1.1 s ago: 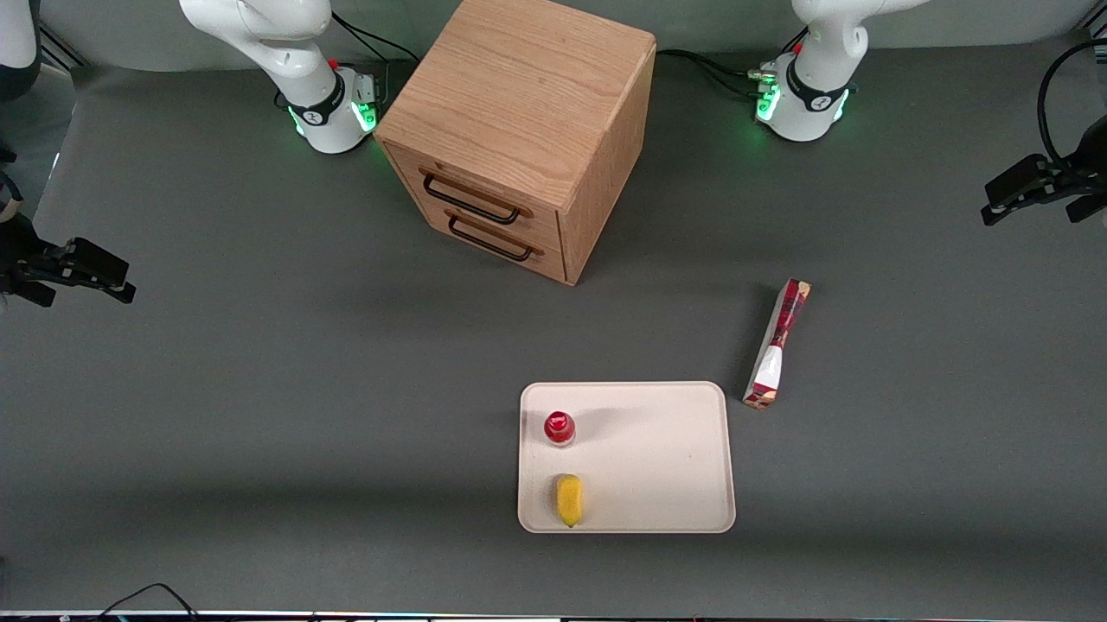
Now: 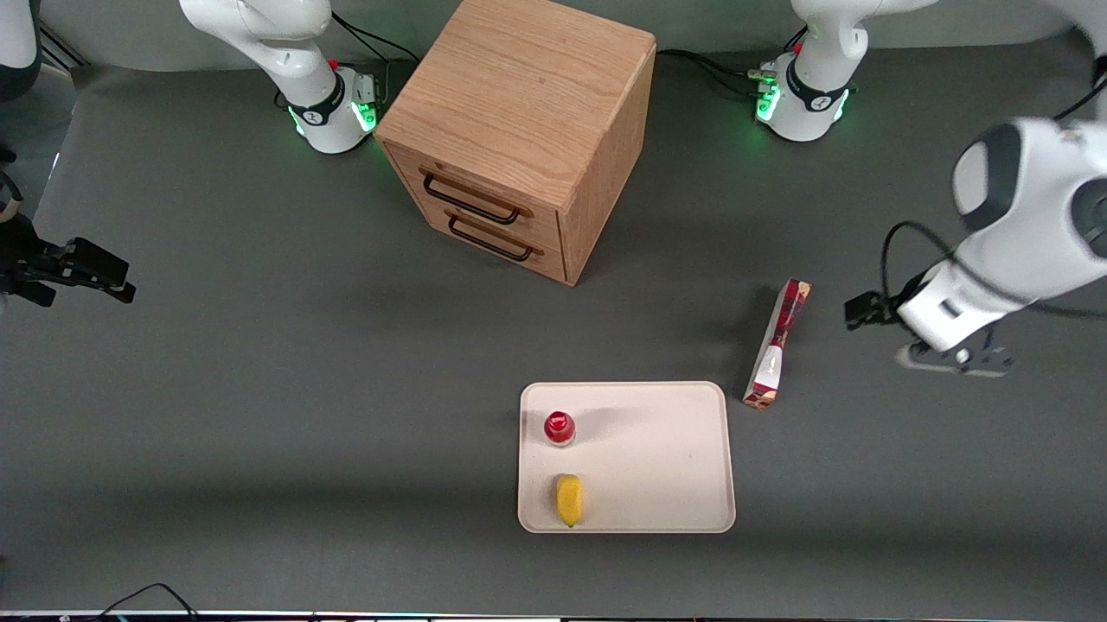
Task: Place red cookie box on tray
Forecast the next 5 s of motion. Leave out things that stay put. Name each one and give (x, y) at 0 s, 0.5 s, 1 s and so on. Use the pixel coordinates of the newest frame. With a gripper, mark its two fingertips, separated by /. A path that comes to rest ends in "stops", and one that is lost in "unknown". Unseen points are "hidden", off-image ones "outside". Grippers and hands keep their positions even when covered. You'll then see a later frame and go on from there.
red cookie box: (777, 344) (777, 344) (777, 344) (777, 344) (784, 350) (820, 367) (806, 400) (756, 439) (723, 462) stops
gripper: (849, 327)/(908, 332) (787, 363)/(839, 371) (760, 336)/(808, 346) (750, 332)/(791, 341) (772, 343)/(776, 344) (816, 365)/(819, 365) (808, 418)/(811, 419) (718, 467)/(721, 467) (714, 459)/(716, 459) (697, 461)/(732, 461) (770, 464)/(827, 459)

